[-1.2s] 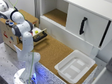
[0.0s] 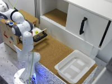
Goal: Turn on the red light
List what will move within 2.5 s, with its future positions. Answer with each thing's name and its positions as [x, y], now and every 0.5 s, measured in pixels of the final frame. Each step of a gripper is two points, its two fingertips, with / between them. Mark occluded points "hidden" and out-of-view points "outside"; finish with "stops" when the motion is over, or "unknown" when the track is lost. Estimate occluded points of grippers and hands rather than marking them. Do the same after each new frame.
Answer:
gripper: [7, 19]/[7, 19] [8, 17]/[8, 17] [8, 15]/[6, 16] [11, 14]/[5, 17] [19, 14]/[13, 16] [28, 16]/[22, 17]

